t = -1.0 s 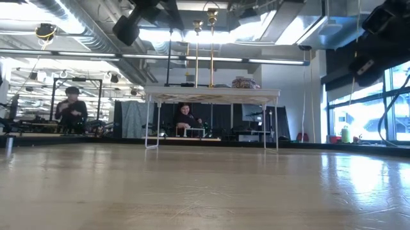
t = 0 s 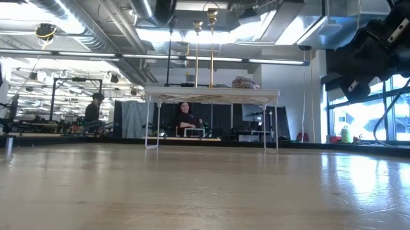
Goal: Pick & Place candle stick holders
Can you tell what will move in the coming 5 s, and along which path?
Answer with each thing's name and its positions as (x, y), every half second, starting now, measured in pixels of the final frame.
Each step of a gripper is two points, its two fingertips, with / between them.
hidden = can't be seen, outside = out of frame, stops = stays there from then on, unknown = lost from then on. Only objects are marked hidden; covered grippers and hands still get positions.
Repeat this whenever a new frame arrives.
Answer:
robot's left gripper: outside outside (139, 4)/(139, 4) (120, 41)/(120, 41) (119, 50)/(119, 50) (116, 76)/(116, 76) stops

